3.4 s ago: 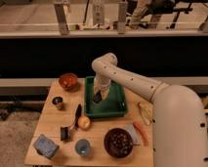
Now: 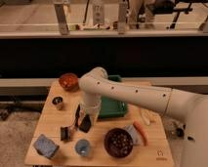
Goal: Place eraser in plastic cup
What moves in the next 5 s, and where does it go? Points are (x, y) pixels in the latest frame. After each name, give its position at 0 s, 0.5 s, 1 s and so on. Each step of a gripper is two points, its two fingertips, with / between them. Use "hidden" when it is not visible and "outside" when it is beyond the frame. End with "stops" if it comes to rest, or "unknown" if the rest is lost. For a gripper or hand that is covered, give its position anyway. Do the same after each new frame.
black eraser: (86, 123) (85, 126) (84, 129) (83, 132) (83, 133) (83, 133) (83, 134) (82, 135) stops
robot gripper: (80, 123)/(91, 127) (79, 126)/(91, 130) (78, 129)/(90, 132) (77, 132)/(89, 134) (77, 133)/(89, 135) (77, 133)/(89, 135) (77, 134)/(89, 136) (77, 135)/(89, 136) stops

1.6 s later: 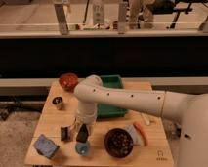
black eraser: (83, 133) (83, 133) (83, 134) (83, 134) (82, 135) (82, 135) (82, 136) (82, 136) stops
robot gripper: (77, 133)/(89, 135) (77, 133)/(89, 135) (77, 134)/(89, 135) (77, 134)/(89, 136) (77, 135)/(89, 136) (77, 135)/(89, 137) (76, 136)/(89, 137) (76, 136)/(89, 137) stops

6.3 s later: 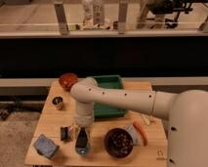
black eraser: (82, 138) (82, 138) (82, 138) (83, 138) (82, 141) (80, 146) (80, 149) (82, 150) stops
robot gripper: (76, 138)/(89, 139) (76, 138)/(89, 139) (77, 138)/(89, 139) (77, 138)/(89, 139) (76, 140)/(88, 141) (74, 145)/(87, 145) (73, 147)/(87, 147) (68, 147)/(89, 145) (64, 146)/(90, 141) stops

